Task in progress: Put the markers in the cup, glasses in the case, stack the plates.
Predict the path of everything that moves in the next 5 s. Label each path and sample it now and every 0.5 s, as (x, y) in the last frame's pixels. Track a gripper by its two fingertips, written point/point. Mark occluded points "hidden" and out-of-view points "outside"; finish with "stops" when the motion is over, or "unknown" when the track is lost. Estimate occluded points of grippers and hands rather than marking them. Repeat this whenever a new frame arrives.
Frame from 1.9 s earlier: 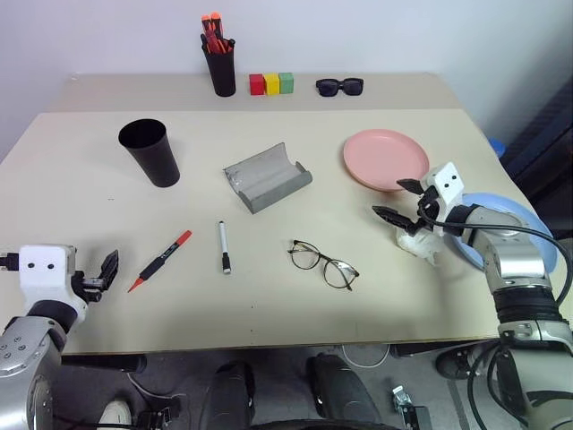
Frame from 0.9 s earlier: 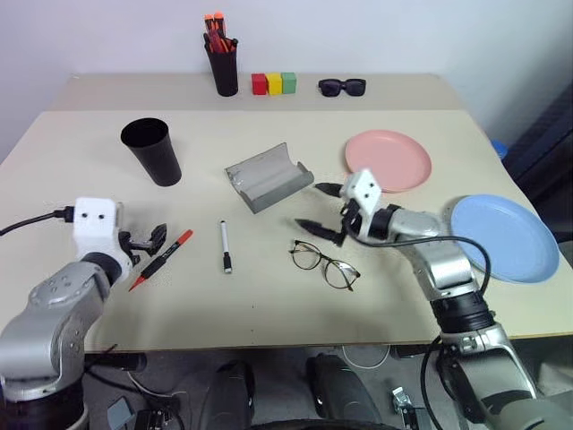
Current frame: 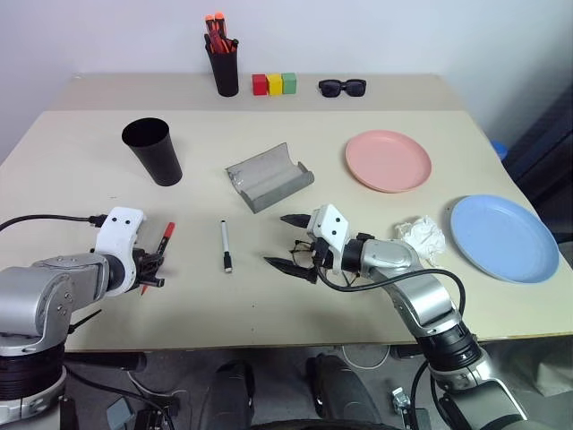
red and black marker: (158, 258) (140, 178) (123, 98) (152, 124) (171, 146) (171, 146) (171, 146) hidden hidden hidden (171, 146)
left gripper: (158, 255)/(163, 259) (140, 180)/(146, 182) (123, 105)/(130, 106) (110, 96)/(141, 90) (117, 114)/(155, 106) (164, 169)/(187, 166) (210, 225)/(220, 225) (197, 188)/(210, 188) (157, 136)/(181, 133) (116, 94)/(161, 89) (219, 135)/(249, 139)
right gripper: (263, 258)/(279, 218) (253, 229)/(276, 194) (242, 200)/(273, 170) (242, 195)/(273, 166) (251, 205)/(279, 174) (271, 226)/(293, 191) (290, 247)/(306, 207) (279, 238)/(297, 200) (257, 215)/(281, 182) (239, 197)/(269, 167) (289, 212)/(313, 177)

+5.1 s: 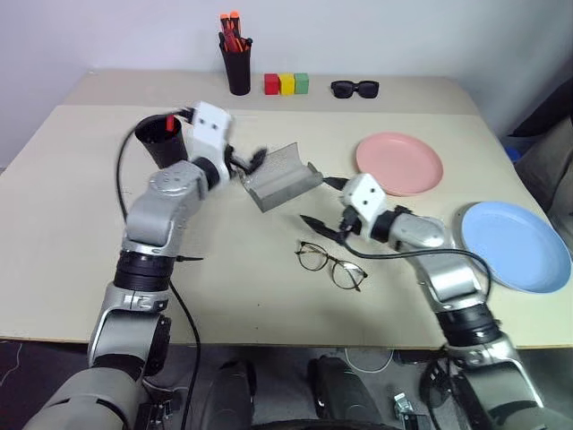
grey glasses case: (272, 178) (282, 178) (278, 180) (260, 211) (254, 219) (254, 219) (254, 219) (254, 219) (251, 221) (253, 221) (261, 220)
round thin-framed glasses: (329, 265) (329, 265) (329, 265) (329, 265) (329, 265) (332, 263) (330, 246) (313, 213) (244, 212) (255, 228) (264, 227)
left gripper: (240, 143)/(267, 149) (273, 185)/(295, 204) (276, 195)/(282, 201) (249, 229)/(255, 237) (247, 222)/(252, 250) (245, 225)/(253, 258) (235, 245)/(249, 275) (213, 240)/(232, 264) (180, 248)/(205, 268) (179, 236)/(207, 255) (213, 175)/(222, 180)
right gripper: (299, 215)/(321, 179) (341, 230)/(366, 196) (347, 236)/(373, 203) (344, 249)/(365, 215) (334, 259)/(352, 222) (331, 259)/(344, 235) (330, 239)/(335, 233) (312, 206)/(316, 202) (244, 204)/(248, 200) (253, 226)/(259, 222) (287, 232)/(295, 206)

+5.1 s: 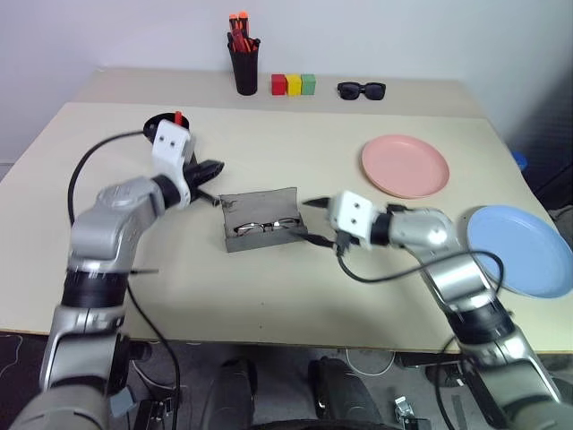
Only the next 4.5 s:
grey glasses case: (262, 219) (261, 227) (262, 233) stops
pink plate: (397, 163) (397, 163) (397, 163) (397, 163) (407, 157) (469, 169) (528, 222) (521, 234) (517, 245) (517, 245)
crumpled white tissue: hidden hidden hidden (426, 242) (426, 242) (426, 242) (427, 241) (429, 238) (439, 235) (480, 233)
left gripper: (220, 162)/(225, 165) (238, 185)/(243, 189) (248, 212)/(253, 218) (257, 206)/(260, 210) (267, 209)/(270, 212) (290, 213)/(293, 217) (307, 215)/(310, 218) (303, 222)/(306, 226) (299, 226)/(303, 229) (300, 212)/(303, 215)
right gripper: (294, 234)/(302, 202) (317, 233)/(329, 205) (328, 220)/(344, 194) (358, 198)/(373, 183) (393, 191)/(397, 180) (455, 213)/(460, 202) (501, 255)/(508, 244) (455, 249)/(467, 237) (427, 243)/(442, 231) (470, 242)/(486, 225)

